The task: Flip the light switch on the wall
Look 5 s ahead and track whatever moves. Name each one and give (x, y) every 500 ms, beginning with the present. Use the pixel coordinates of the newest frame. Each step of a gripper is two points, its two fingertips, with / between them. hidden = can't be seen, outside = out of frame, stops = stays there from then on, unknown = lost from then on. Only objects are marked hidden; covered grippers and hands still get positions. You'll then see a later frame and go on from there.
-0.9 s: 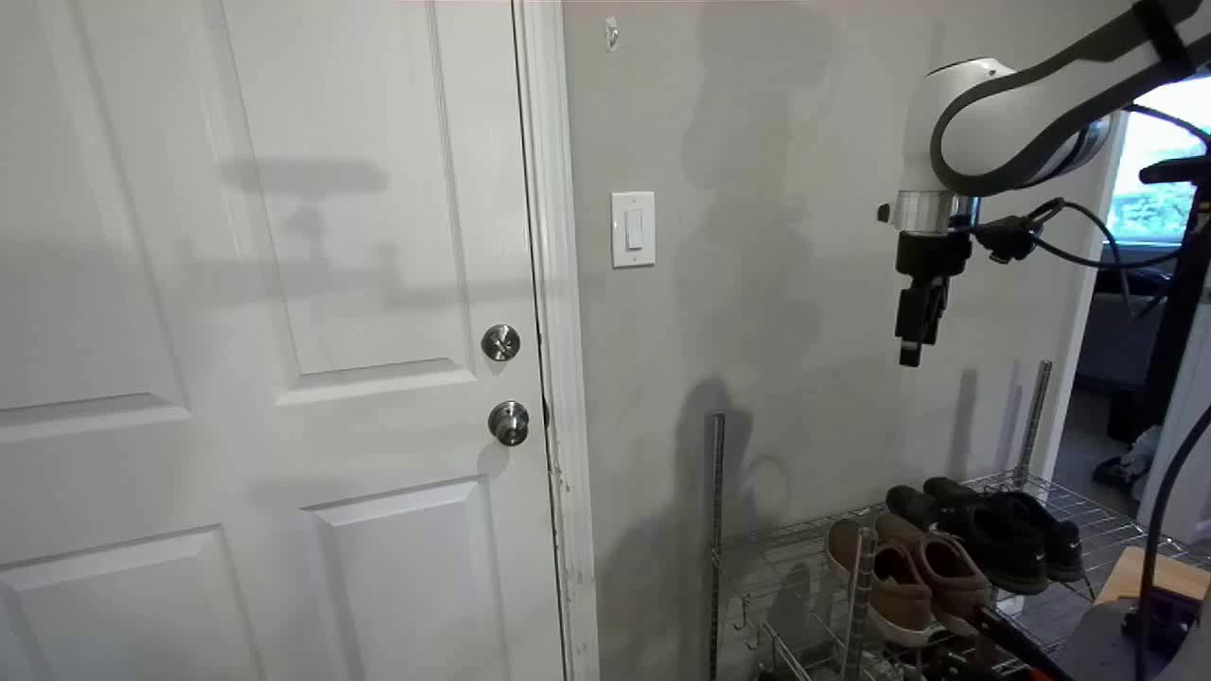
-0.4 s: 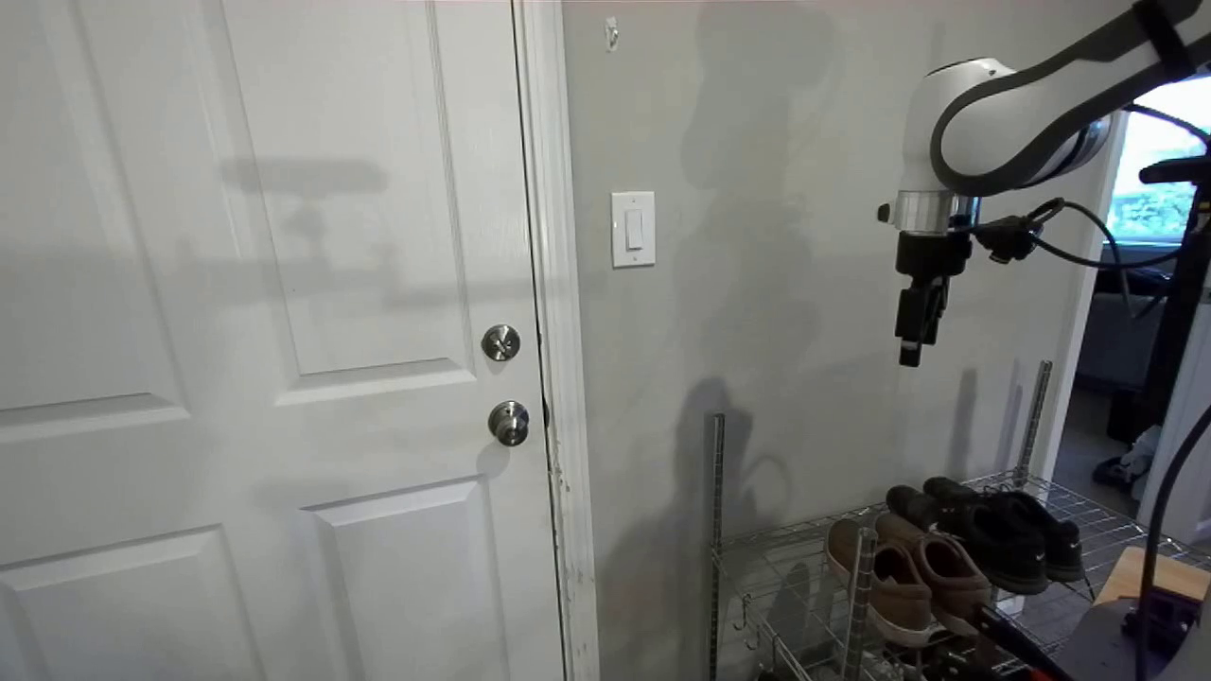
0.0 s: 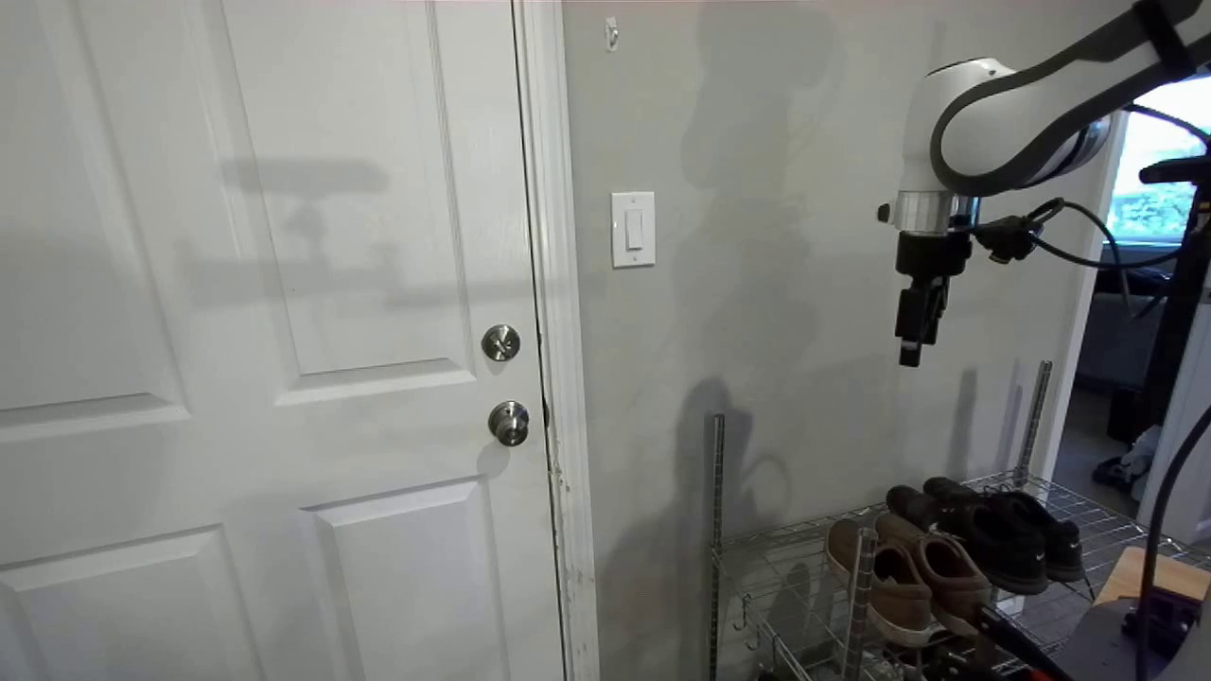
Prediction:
gripper: (928, 344)/(911, 364) (928, 344)/(911, 364) (921, 346)/(905, 367) (862, 356)/(843, 378) (809, 372)/(796, 382) (782, 379)/(781, 379) (752, 347)/(750, 348) (720, 313)/(718, 314) (681, 293)/(679, 295) (660, 269)/(657, 271) (650, 254)/(648, 256)

